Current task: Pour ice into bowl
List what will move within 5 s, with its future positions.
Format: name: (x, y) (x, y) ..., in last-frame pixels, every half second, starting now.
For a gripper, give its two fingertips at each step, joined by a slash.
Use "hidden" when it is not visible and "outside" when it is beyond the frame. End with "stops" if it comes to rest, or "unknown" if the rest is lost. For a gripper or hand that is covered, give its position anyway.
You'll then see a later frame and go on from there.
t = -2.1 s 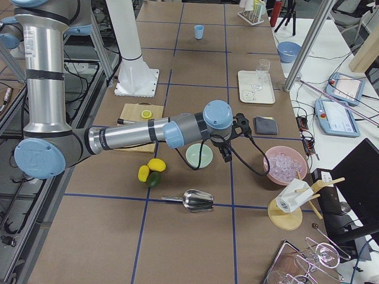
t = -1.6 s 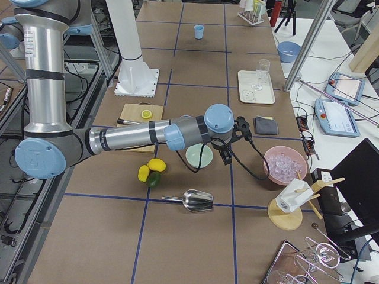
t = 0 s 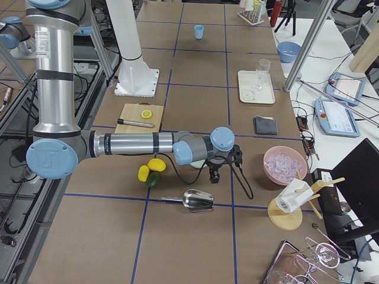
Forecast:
pale green bowl: (199, 156) (199, 156) (199, 156) (202, 129) (204, 103) (206, 80) (205, 73) stops
robot's left gripper: outside outside outside outside outside (223, 7)/(217, 11) (218, 16)/(212, 19) (210, 19)/(205, 22) (202, 24)/(199, 29) (200, 16)/(198, 21) (195, 21)/(193, 26)
robot's right gripper: (209, 161)/(212, 179) (202, 156)/(202, 173) (199, 161)/(198, 175) (199, 164)/(199, 165) (206, 127)/(206, 128) (202, 89)/(201, 90) (197, 75)/(196, 76) (199, 77)/(198, 78) (203, 69)/(198, 77) (209, 64)/(202, 74) (209, 62)/(202, 72)

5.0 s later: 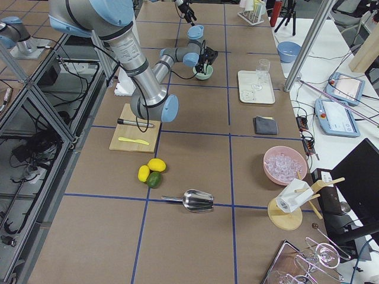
light blue cup: (199, 32) (199, 32) (200, 32) (201, 31) (201, 31) (202, 31) (202, 31) (202, 31) (203, 31) (205, 35) (206, 39)
robot's left gripper: (196, 20)/(193, 25) (193, 25)/(192, 30) (197, 27)/(196, 33) (200, 27)/(198, 33) (201, 29)/(200, 36) (201, 32)/(200, 39) (203, 31)/(202, 38) (205, 31)/(204, 37) (206, 31)/(206, 36) (209, 30)/(208, 35) (213, 39)/(209, 46)
robot's right gripper: (209, 62)/(202, 73) (209, 63)/(201, 74) (206, 64)/(199, 75) (205, 63)/(198, 73) (205, 62)/(198, 72) (205, 61)/(197, 72) (205, 61)/(198, 72) (205, 62)/(198, 72) (205, 61)/(198, 72) (210, 61)/(203, 73) (218, 75)/(211, 87)

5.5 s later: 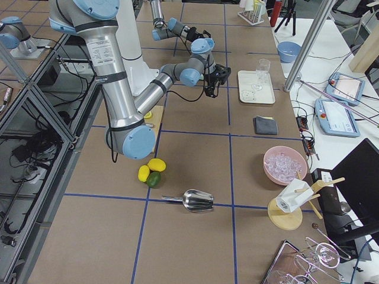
light blue cup: (207, 44) (206, 47) (205, 49) (205, 48) (205, 47) (204, 47) (203, 45) (202, 42) (202, 34) (202, 26) (202, 27)
robot's left gripper: (214, 43)/(209, 52) (214, 49)/(209, 57) (212, 48)/(209, 55) (211, 48)/(209, 53) (210, 48)/(209, 52) (211, 45)/(209, 50) (210, 43)/(207, 51) (209, 40)/(205, 49) (207, 34)/(204, 41) (206, 27)/(204, 33) (205, 28)/(204, 32)
robot's right gripper: (221, 85)/(214, 97) (223, 93)/(215, 105) (223, 94)/(215, 106) (222, 95)/(214, 107) (223, 95)/(215, 107) (223, 95)/(215, 107) (223, 93)/(215, 106) (222, 91)/(215, 104) (222, 90)/(215, 103) (222, 90)/(215, 102) (223, 93)/(216, 106)

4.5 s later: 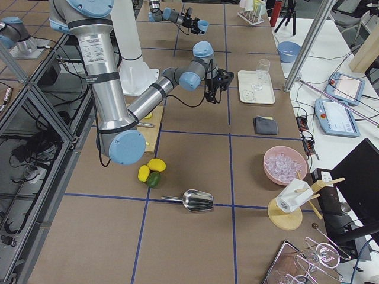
robot's left gripper: (206, 27)/(204, 33) (205, 28)/(204, 32) (205, 28)/(204, 33) (205, 29)/(204, 34) (205, 32)/(204, 37) (206, 31)/(204, 37) (205, 30)/(203, 37) (201, 27)/(196, 34) (197, 27)/(190, 34) (202, 17)/(195, 23) (215, 11)/(208, 18)
robot's right gripper: (222, 90)/(215, 103) (223, 93)/(216, 106) (223, 93)/(216, 106) (223, 93)/(215, 106) (222, 92)/(215, 105) (223, 91)/(216, 104) (223, 90)/(215, 103) (222, 89)/(215, 102) (219, 84)/(212, 98) (211, 74)/(205, 87) (201, 67)/(195, 78)

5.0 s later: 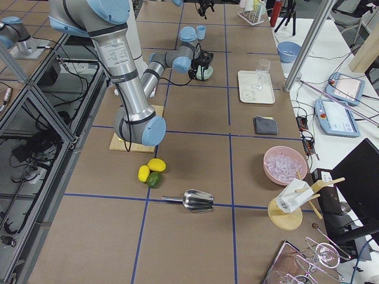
pale green bowl: (204, 72) (204, 72) (204, 72) (204, 72) (204, 84) (203, 98) (202, 112) (201, 126) (200, 140) (201, 144) (201, 145)
robot's left gripper: (214, 12)/(207, 18) (227, 5)/(221, 12) (229, 3)/(224, 10) stops
robot's right gripper: (202, 67)/(195, 79) (199, 69)/(193, 79) (200, 72)/(195, 81) (199, 76)/(197, 78) (197, 76)/(197, 76) (198, 98)/(197, 98) (198, 132)/(198, 133) (196, 152)/(196, 152) (198, 152)/(198, 152) (200, 152)/(200, 153) (202, 143)/(200, 154)

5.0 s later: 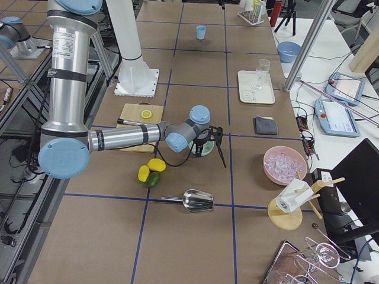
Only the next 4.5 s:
robot's left gripper: (228, 2)/(223, 9) outside/(224, 5) outside outside outside outside outside outside outside outside
robot's right gripper: (201, 144)/(200, 154) (212, 147)/(209, 165) (207, 171)/(207, 192) (204, 177)/(205, 198) (208, 176)/(209, 197) (209, 176)/(210, 197) (210, 174)/(210, 195) stops

